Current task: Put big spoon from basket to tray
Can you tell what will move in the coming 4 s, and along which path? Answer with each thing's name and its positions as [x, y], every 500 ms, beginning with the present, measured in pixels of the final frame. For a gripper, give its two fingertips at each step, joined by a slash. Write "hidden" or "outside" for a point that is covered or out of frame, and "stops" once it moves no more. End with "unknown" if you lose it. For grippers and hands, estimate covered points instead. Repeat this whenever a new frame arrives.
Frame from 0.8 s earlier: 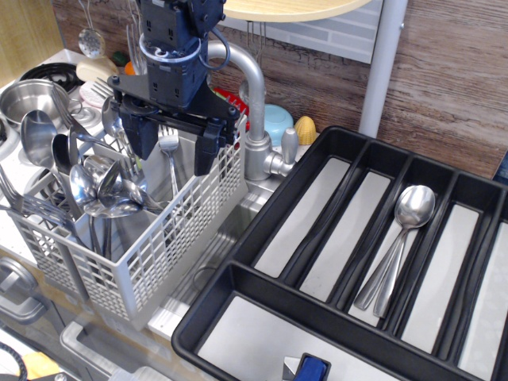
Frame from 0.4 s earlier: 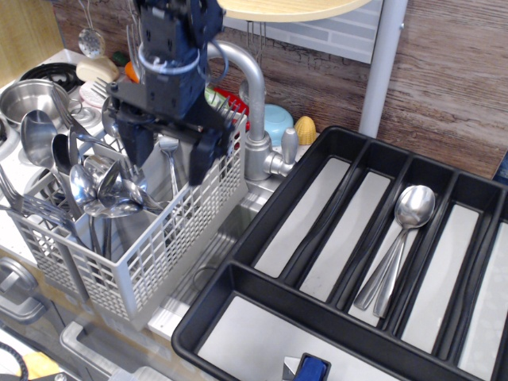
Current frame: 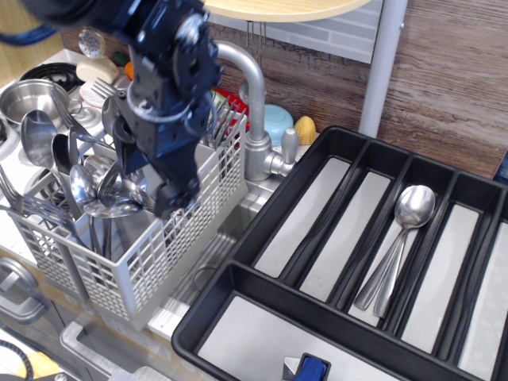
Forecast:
big steel spoon: [108, 221] [108, 221] [108, 221] [108, 222] [121, 208] [207, 106] [308, 114] [364, 148] [387, 177]
black robot gripper: [129, 175]/[162, 217] [121, 181]/[140, 222] [115, 186]/[125, 220] [114, 190]/[122, 206] [138, 167]/[143, 173] [229, 60]/[236, 65] [329, 44]/[339, 43] [374, 78]/[385, 72] [387, 120]/[396, 113]

